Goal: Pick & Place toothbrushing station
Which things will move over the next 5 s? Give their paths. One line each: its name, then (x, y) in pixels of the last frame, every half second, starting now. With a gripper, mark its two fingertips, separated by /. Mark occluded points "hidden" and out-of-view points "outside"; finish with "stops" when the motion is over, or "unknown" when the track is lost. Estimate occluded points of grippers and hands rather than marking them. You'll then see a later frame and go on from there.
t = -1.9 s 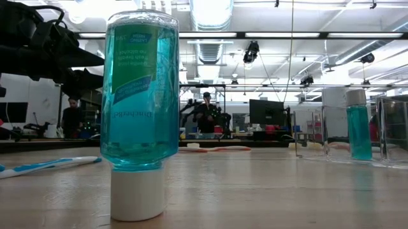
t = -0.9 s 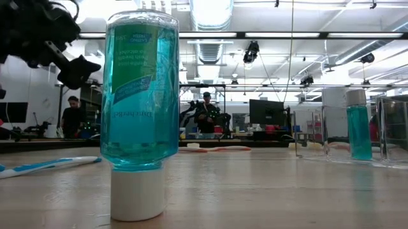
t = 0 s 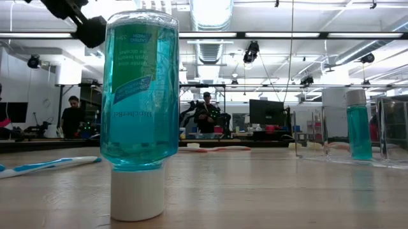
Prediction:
blue mouthwash bottle with white cap: (140, 112) (140, 112) (140, 112) (140, 112) (140, 112) (140, 112) (140, 112) (140, 112) (140, 112) (143, 113) (150, 111)
robot's left gripper: (108, 36)/(81, 3) (110, 2)/outside outside outside outside (145, 0)/outside (150, 38)/outside (164, 75)/(130, 11) (169, 111)/(148, 92) (168, 108)/(156, 94) (170, 98)/(164, 89)

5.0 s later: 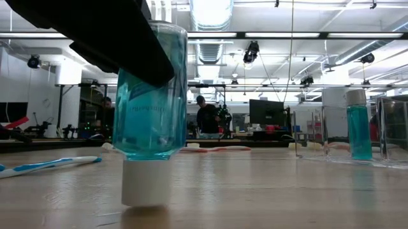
blue mouthwash bottle with white cap: (150, 111) (161, 78) (188, 3) (220, 11) hidden hidden hidden hidden hidden hidden hidden
robot's left gripper: (170, 98)/(164, 89) (180, 66)/(176, 52) outside outside outside outside outside outside outside outside outside

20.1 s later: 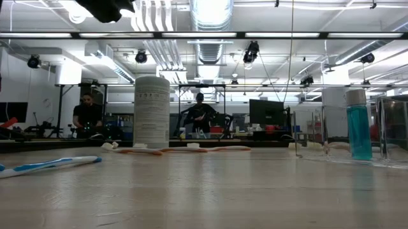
blue mouthwash bottle with white cap: hidden hidden hidden hidden hidden hidden hidden hidden (376, 3) (381, 16) (379, 36)
robot's left gripper: outside outside (152, 25)/(138, 1) (153, 23)/(140, 2) (153, 25)/(140, 4) (153, 26)/(140, 5) (153, 28)/(140, 8) stops
robot's right gripper: outside outside outside outside outside outside outside outside outside outside (372, 20)/(381, 23)

